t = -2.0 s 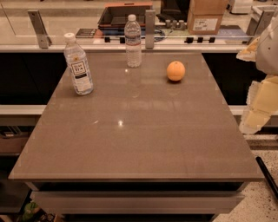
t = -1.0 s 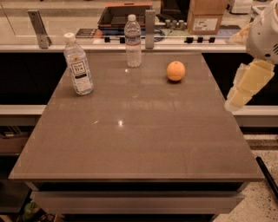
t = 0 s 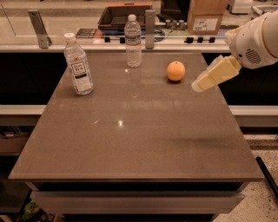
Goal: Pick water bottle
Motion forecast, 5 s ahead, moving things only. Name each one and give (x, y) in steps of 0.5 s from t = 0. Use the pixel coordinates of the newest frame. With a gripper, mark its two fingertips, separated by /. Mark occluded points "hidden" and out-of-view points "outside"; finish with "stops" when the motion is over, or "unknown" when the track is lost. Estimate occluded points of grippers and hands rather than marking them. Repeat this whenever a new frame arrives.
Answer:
robot gripper: (195, 88)/(225, 36) (191, 80)/(226, 30) (186, 72)/(226, 23) (175, 65)/(213, 20) (162, 59)/(199, 18) (148, 53)/(184, 16) (135, 48)/(169, 16) (128, 48)/(163, 18) (126, 46)/(158, 20) (124, 44)/(155, 21) (124, 44)/(153, 22)

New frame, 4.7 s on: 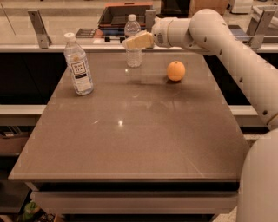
clear plastic water bottle: (133, 42) (133, 42) (133, 42) (132, 42) (131, 42) (130, 42) (129, 42) (131, 41) (134, 35) (137, 28) (138, 23)
robot gripper: (124, 44)/(155, 21) (124, 44)/(152, 23) (121, 43)/(145, 25) (118, 41)/(135, 28) (120, 38)/(127, 31) (120, 38)/(126, 32) (119, 38)/(126, 32) (121, 36)/(127, 30) (124, 30)/(130, 24) (126, 24)/(133, 18) (127, 18)/(134, 12)

